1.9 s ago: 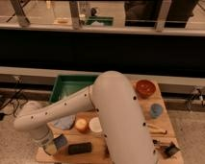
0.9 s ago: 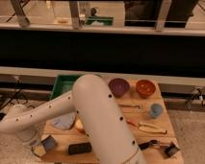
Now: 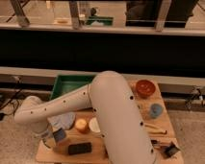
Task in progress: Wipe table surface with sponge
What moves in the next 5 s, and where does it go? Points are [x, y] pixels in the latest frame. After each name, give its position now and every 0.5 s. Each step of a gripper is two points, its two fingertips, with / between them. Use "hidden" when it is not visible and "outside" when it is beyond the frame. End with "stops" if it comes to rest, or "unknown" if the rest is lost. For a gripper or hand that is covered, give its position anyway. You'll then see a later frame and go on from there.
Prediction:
blue and green sponge: [55, 138] [55, 143] [51, 150] [43, 151] [44, 143] [51, 141] [54, 144] [50, 146] [49, 145] [51, 143] [51, 142]
robot's right gripper: [51, 144]/[50, 143] [51, 151]/[51, 149] [47, 159]/[46, 157] [38, 160]/[37, 159] [38, 151]/[38, 150] [51, 145]/[50, 144] [51, 149]/[50, 148] [45, 154]/[45, 153] [44, 152]/[44, 151] [45, 150]/[45, 149] [47, 149]/[46, 148]

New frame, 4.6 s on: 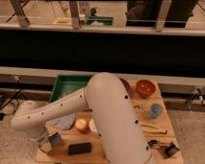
blue and green sponge: [51, 143] [52, 142] [53, 140] [53, 140] [53, 139] [53, 139] [53, 139] [54, 141] [55, 144] [56, 147] [56, 148]
robot's right gripper: [46, 150]/[45, 149] [47, 148]/[46, 147] [47, 146]/[47, 145] [48, 146]/[47, 144] [48, 146]/[47, 144] [48, 146]/[47, 144] [51, 152]/[45, 139] [52, 155]/[43, 136] stops

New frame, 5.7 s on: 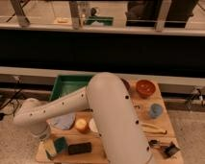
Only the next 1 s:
robot's right gripper: [52, 154]/[44, 136] [48, 151]/[40, 131] [40, 148]/[31, 125]

